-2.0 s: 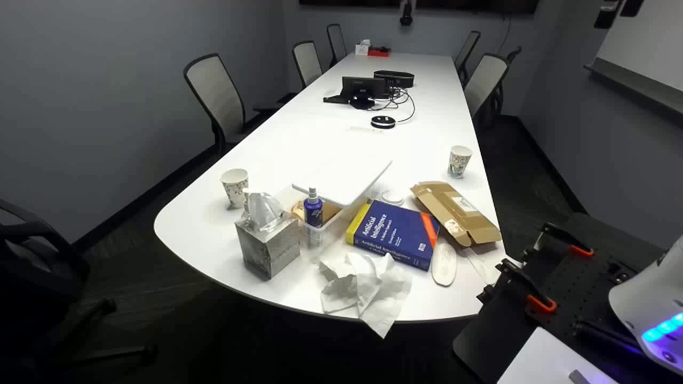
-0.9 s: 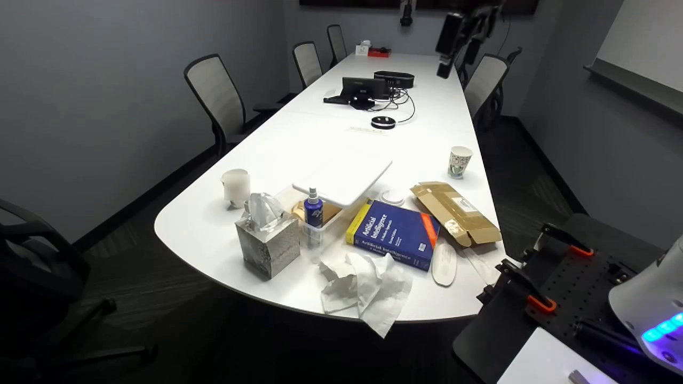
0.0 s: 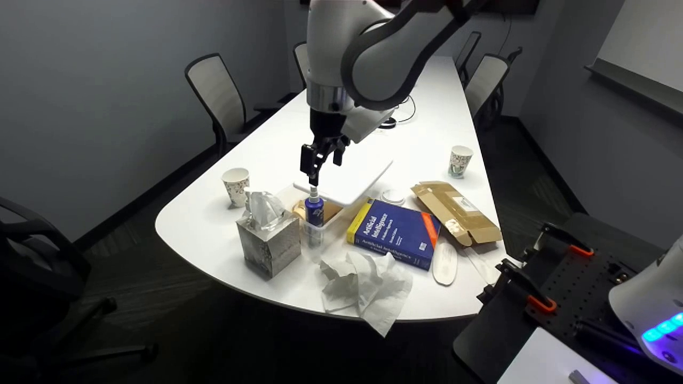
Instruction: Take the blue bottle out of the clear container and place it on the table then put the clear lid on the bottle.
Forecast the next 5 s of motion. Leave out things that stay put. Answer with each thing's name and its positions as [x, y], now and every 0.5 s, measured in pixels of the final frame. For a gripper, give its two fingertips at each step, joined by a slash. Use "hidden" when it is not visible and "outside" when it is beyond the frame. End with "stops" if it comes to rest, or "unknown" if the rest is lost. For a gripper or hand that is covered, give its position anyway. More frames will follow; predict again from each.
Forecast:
blue spray bottle: [314, 219] [314, 219] [314, 219] [314, 219] [314, 219] [313, 218] [310, 209] [304, 192] [299, 180] [299, 193] [305, 212]
gripper: [336, 164]/[315, 182] [319, 178]/[298, 196] [320, 186]/[299, 203] [321, 190]/[300, 207] [320, 191]/[300, 206] [315, 198]/[306, 205] [313, 197]/[306, 202] [308, 180]/[300, 185] [299, 154]/[292, 159] [298, 161]/[291, 166] [308, 183]/[301, 190]

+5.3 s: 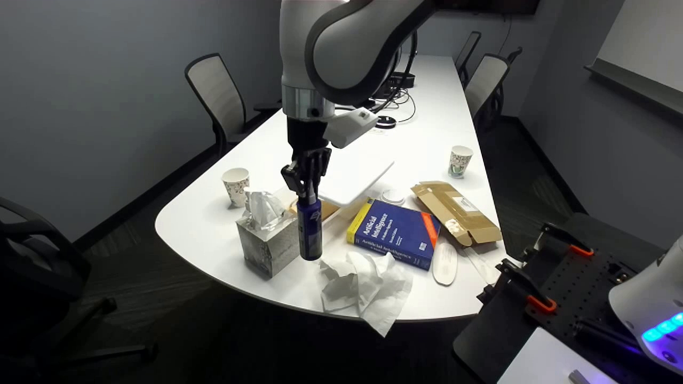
blue spray bottle: [309, 224] [309, 247] [301, 249] [293, 249] stops
gripper: [311, 197]/[303, 203] [311, 223]/[304, 230] [300, 231]/[294, 238] [291, 226]/[286, 234] [293, 217]/[281, 238] [287, 197]/[268, 218] [305, 182]/[280, 198] [336, 205]/[303, 215] [351, 224]/[317, 229] [352, 235]/[321, 242] [343, 243]/[314, 251]

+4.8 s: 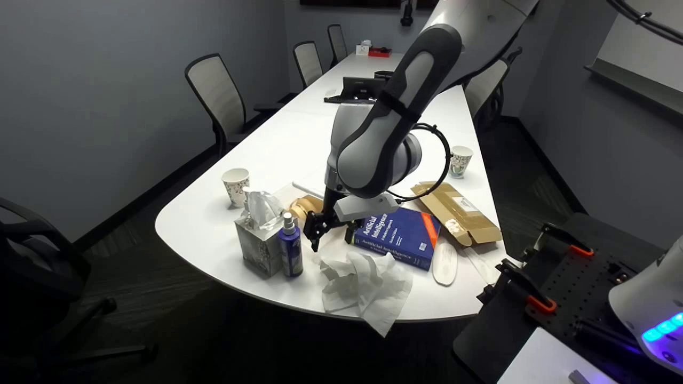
gripper: [346, 241]/[316, 248] [341, 246]/[312, 254] [341, 248]/[313, 258] [338, 246]/[312, 259] [335, 246]/[310, 258] [335, 246]/[309, 259] [332, 247]/[307, 259] [327, 248]/[306, 259] [318, 252]/[311, 255] stops

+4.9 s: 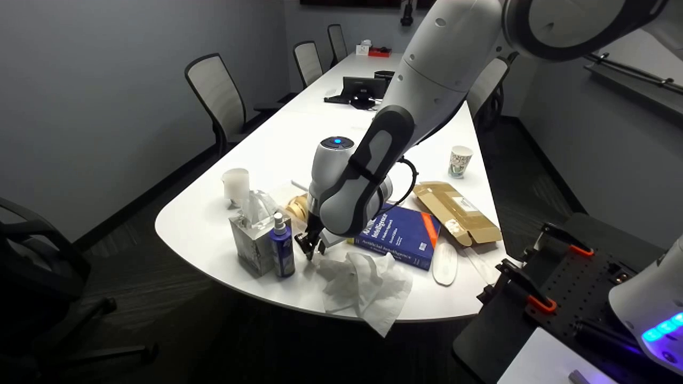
clear bottle cap: [316, 257] [316, 258] [315, 260] [316, 261] [318, 262] [321, 262] [318, 251] [310, 238] [299, 227] [288, 217] [285, 215]
gripper: [321, 251]/[309, 256] [315, 256]/[315, 256] [320, 255]/[309, 261] [330, 250]/[306, 264] [326, 257]/[311, 266] [325, 261]/[319, 265] [323, 250]/[317, 254] [313, 224]/[307, 228] [300, 201]/[293, 205] [290, 207]/[285, 212] [288, 209]/[283, 214]

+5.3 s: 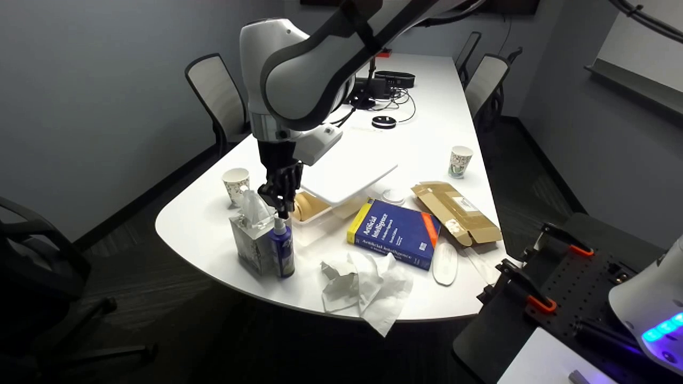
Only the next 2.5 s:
gripper: [288, 210]/[283, 216] [284, 212]/[278, 218] [278, 210]/[273, 217] [279, 213]/[274, 220] [279, 217]/[274, 224] [281, 208]/[267, 228]

